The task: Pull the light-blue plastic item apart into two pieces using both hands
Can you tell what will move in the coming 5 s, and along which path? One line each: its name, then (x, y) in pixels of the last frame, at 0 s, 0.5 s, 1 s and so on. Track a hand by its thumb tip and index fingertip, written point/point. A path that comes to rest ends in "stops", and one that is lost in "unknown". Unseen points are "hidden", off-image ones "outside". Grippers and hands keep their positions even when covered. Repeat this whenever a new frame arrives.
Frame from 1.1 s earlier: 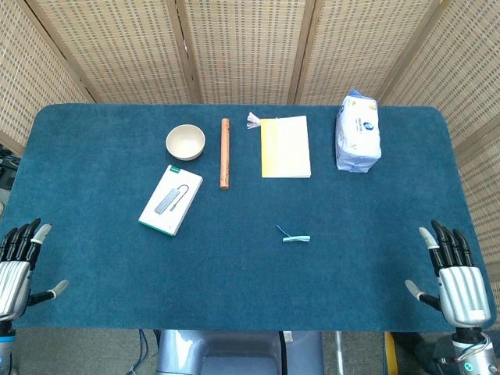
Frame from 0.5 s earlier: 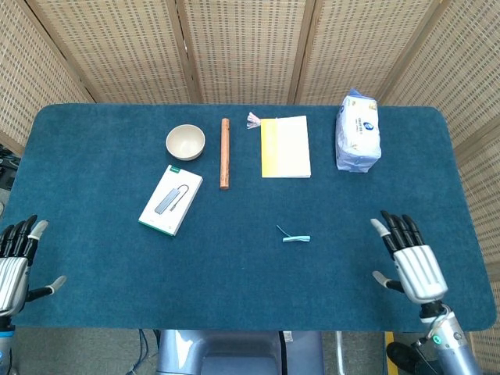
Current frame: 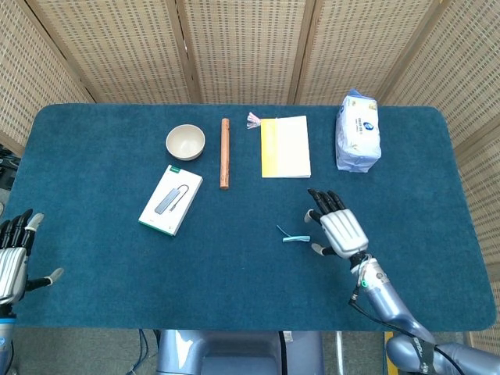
thick light-blue plastic strip: (296, 238) (296, 238) (296, 238) (297, 238) (296, 237) (278, 230) (256, 225) (251, 223) stops
thin light-blue plastic tab: (284, 232) (284, 232) (284, 232) (285, 233) (283, 234) (264, 228) (241, 222) stops
left robot hand: (62, 270)/(42, 215) (63, 268)/(44, 214) (66, 270)/(48, 215) (66, 270)/(48, 215) (72, 266)/(57, 211) (110, 243)/(106, 196) (169, 221)/(178, 190) (204, 225)/(213, 202) (217, 225)/(223, 207) (225, 222)/(230, 211) (231, 222)/(233, 214)
right robot hand: (312, 245)/(306, 221) (302, 242)/(297, 226) (300, 243)/(296, 233) (302, 242)/(298, 234) (301, 238)/(299, 232) (284, 231)/(281, 226) (263, 224)/(260, 219) stops

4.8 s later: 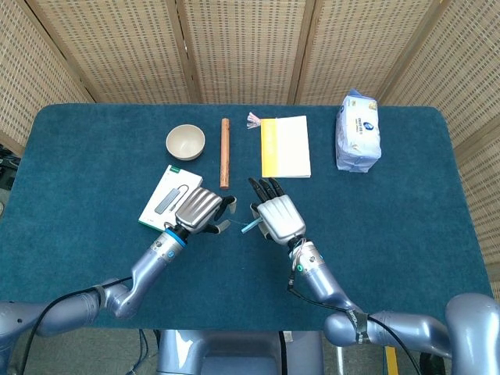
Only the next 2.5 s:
thick light-blue plastic strip: (252, 225) (252, 225) (254, 224) (266, 219) (273, 224) (275, 229)
thin light-blue plastic tab: (238, 222) (238, 221) (239, 221) (211, 213) (195, 222) (194, 232)
left robot hand: (230, 222)/(233, 213) (232, 221)/(233, 217) (233, 221)/(234, 218) (203, 215)/(203, 211) (179, 216)/(185, 184) (117, 228)/(108, 175)
right robot hand: (259, 223)/(256, 218) (259, 223)/(256, 218) (261, 223)/(258, 217) (273, 218)/(270, 213) (286, 221)/(278, 189) (332, 227)/(325, 177)

